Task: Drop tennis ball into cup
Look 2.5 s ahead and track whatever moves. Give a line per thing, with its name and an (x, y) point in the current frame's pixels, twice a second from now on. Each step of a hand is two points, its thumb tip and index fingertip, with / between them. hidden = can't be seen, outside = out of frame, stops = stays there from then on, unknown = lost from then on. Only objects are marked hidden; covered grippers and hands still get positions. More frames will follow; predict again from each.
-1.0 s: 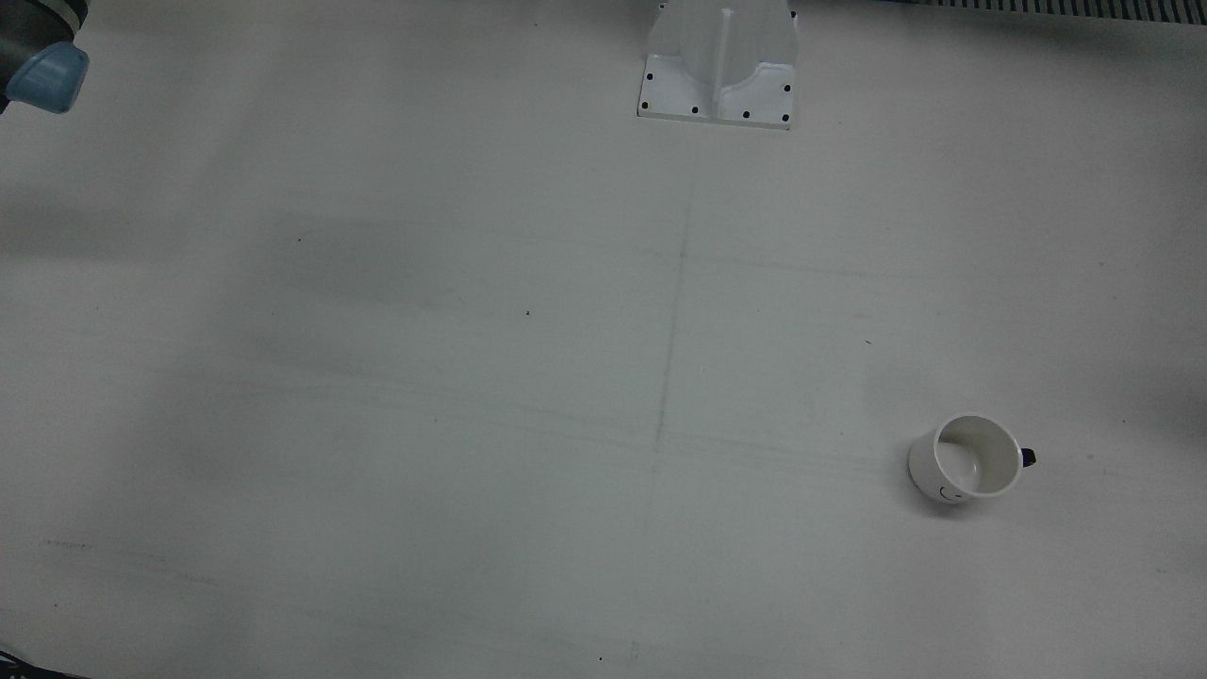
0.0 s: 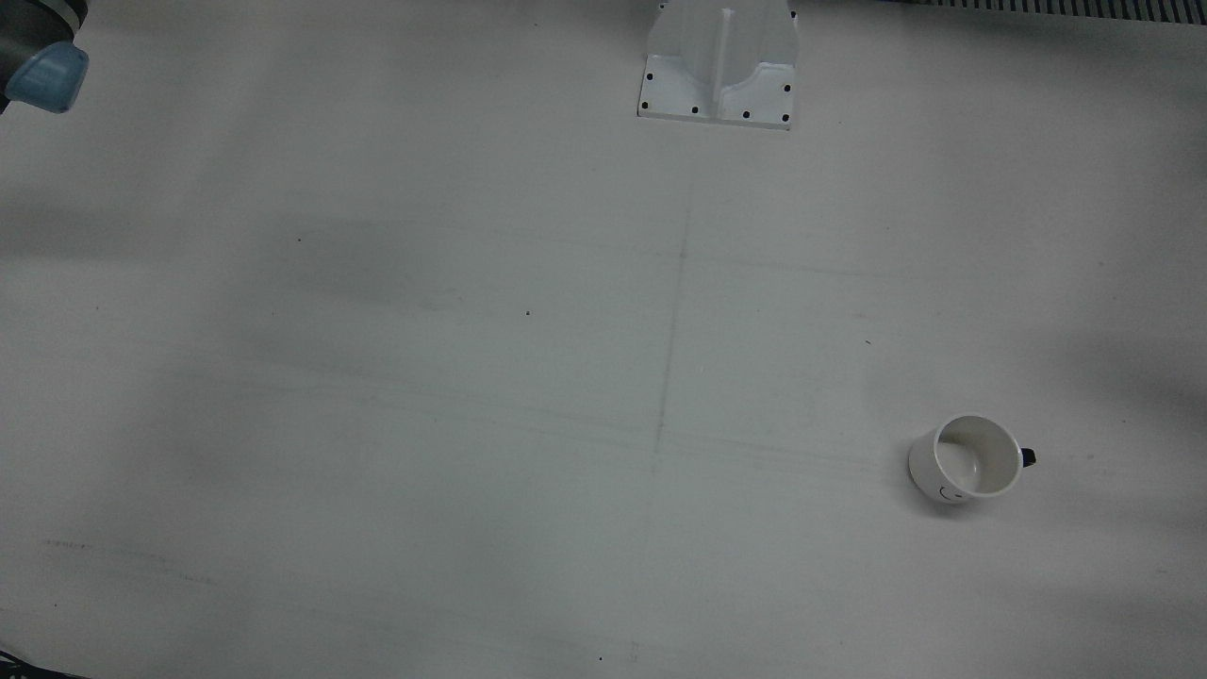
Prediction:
yellow-green tennis ball: hidden hidden (1045, 439) (1021, 442) (996, 449) (973, 459)
five-fingered robot hand: outside outside (1022, 400)/(998, 419) (1010, 382)/(960, 445) (1031, 388)/(971, 477) (1083, 416)/(1026, 512)

